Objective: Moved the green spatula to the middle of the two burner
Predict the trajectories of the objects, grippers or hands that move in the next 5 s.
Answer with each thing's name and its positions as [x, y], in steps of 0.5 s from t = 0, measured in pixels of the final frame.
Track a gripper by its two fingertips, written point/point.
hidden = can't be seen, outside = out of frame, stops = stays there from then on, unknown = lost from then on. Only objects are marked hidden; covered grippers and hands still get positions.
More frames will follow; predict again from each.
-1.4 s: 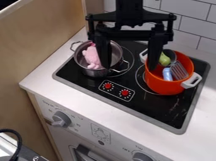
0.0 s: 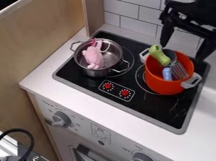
black robot gripper: [163, 47]/[198, 61] [152, 48]/[186, 60] [143, 48]/[174, 58] [135, 63]/[167, 65] [141, 61]/[171, 58] [145, 56]/[173, 49] [144, 56]/[168, 49] [148, 61]/[171, 54] [155, 68]/[181, 60] [160, 71]/[186, 62] [158, 73]/[185, 65]

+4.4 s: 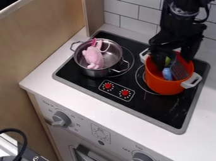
green-handled spatula: [169, 63] [169, 63] [169, 64] [169, 63] [165, 62] [163, 53] [156, 47] [145, 45] [129, 63] [125, 75] [127, 79]
orange pot with grey handles: [170, 72] [170, 72] [170, 72] [169, 71] [163, 72] [159, 72] stops
blue-handled ladle: [168, 64] [168, 64] [168, 64] [167, 64] [162, 65] [157, 65] stops
black robot gripper: [160, 71]/[186, 62] [159, 72]/[185, 65] [157, 76]/[184, 69] [161, 76]/[178, 71] [156, 77]/[171, 73] [157, 67]/[168, 64] [150, 62]/[159, 60] [138, 60]/[148, 60] [123, 77]/[133, 76] [119, 89]/[129, 88] [120, 92]/[130, 91]

